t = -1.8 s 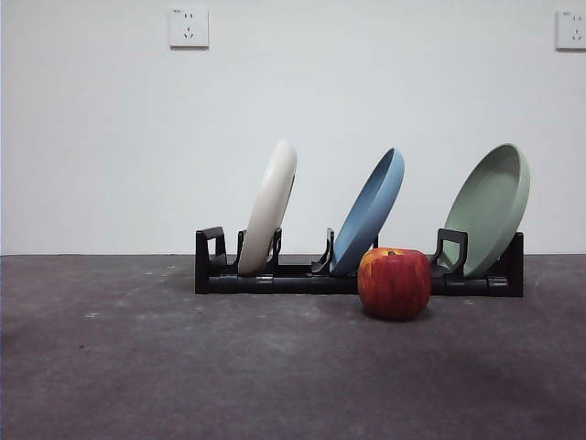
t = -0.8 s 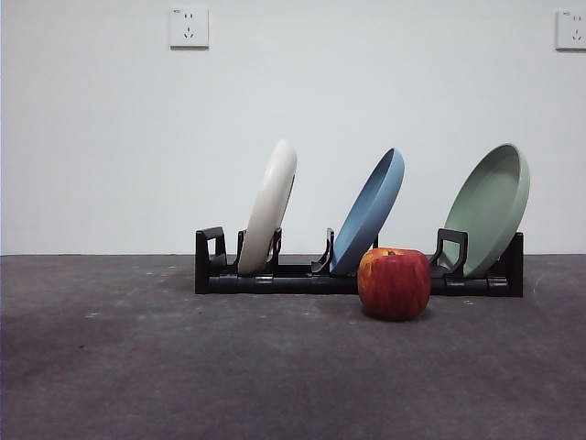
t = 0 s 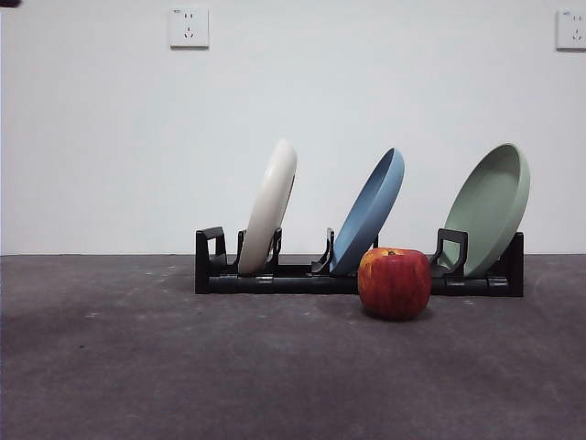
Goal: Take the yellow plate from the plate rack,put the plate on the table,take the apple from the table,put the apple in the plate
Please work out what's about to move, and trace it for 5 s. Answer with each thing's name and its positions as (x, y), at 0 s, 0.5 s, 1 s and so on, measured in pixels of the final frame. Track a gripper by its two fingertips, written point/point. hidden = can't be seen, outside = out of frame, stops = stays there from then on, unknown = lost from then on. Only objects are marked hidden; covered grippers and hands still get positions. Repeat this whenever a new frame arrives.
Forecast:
cream plate: (268, 207) (268, 207) (267, 207) (267, 207) (269, 171) (201, 106) (160, 167) (222, 289) (252, 342) stops
left gripper: outside (172, 64)/(217, 11) (232, 157)/(281, 129) (269, 186)/(297, 180) (268, 134)/(284, 135) (208, 65)/(222, 63) (178, 150)/(186, 158) (247, 306)/(252, 328) (266, 356)/(288, 423) outside outside

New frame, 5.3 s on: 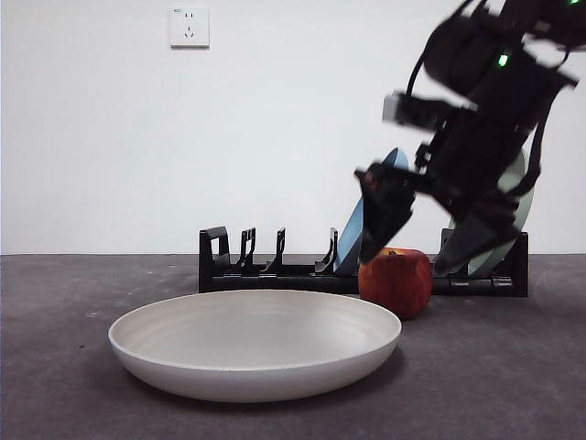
red apple: (394, 283) (394, 283) (384, 259) (308, 204) (252, 314) (250, 314) (244, 313) stops
right gripper: (363, 262)/(435, 271) (349, 296)/(428, 304) (342, 274)/(409, 279) (256, 227)/(337, 228) (197, 351)/(287, 329) (195, 351)/(286, 329) (210, 269)/(315, 269) (257, 147)/(357, 177) outside outside outside

